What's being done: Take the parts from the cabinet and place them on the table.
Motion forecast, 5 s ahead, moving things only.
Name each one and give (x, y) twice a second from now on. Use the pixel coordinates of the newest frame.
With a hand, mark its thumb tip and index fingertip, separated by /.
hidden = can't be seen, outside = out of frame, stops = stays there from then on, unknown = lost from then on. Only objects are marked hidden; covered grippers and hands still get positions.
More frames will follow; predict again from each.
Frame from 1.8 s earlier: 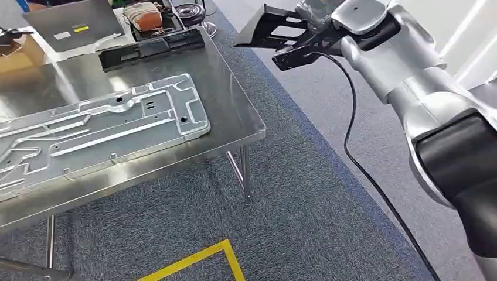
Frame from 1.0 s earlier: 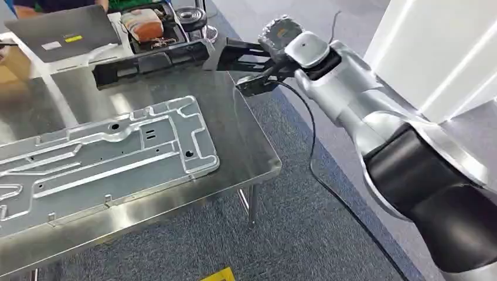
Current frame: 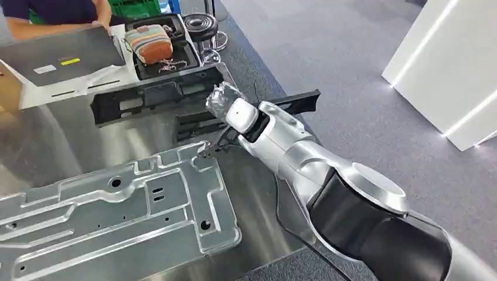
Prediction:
long black plastic panel: (247, 114) (233, 122) (209, 134) (208, 144) (206, 154) (206, 158) (207, 158) (204, 153) (208, 139) (211, 122) (219, 102)
right robot hand: (220, 123)/(210, 107) (200, 137)/(191, 120) (179, 147)/(169, 130) (170, 158)/(159, 138) (161, 168)/(150, 147) (137, 193)/(121, 161) (103, 228)/(79, 181) (94, 245)/(63, 192) (91, 251)/(60, 198) (91, 256)/(59, 204) (91, 264)/(59, 214)

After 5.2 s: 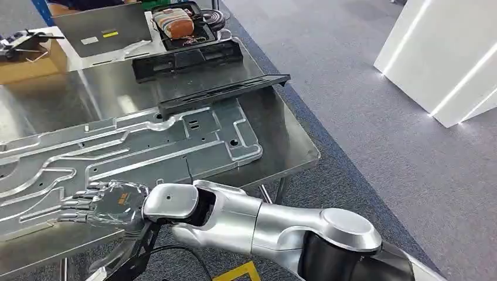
long black plastic panel: (223, 94) (240, 72) (287, 60) (299, 52) (297, 41) (295, 30) (293, 19) (287, 13) (282, 6) (289, 3) (306, 3)
right robot hand: (90, 269)/(58, 218) (96, 266)/(65, 217) (95, 269)/(64, 221) (96, 266)/(67, 216) (144, 260)/(132, 221) (193, 254)/(196, 227) (241, 248)/(261, 232) outside outside outside outside

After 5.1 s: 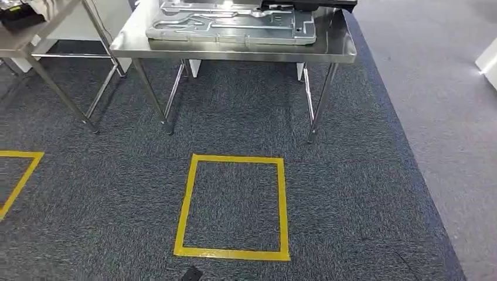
long black plastic panel: (309, 3) (367, 14) (426, 26) (480, 46) hidden hidden hidden hidden hidden hidden hidden

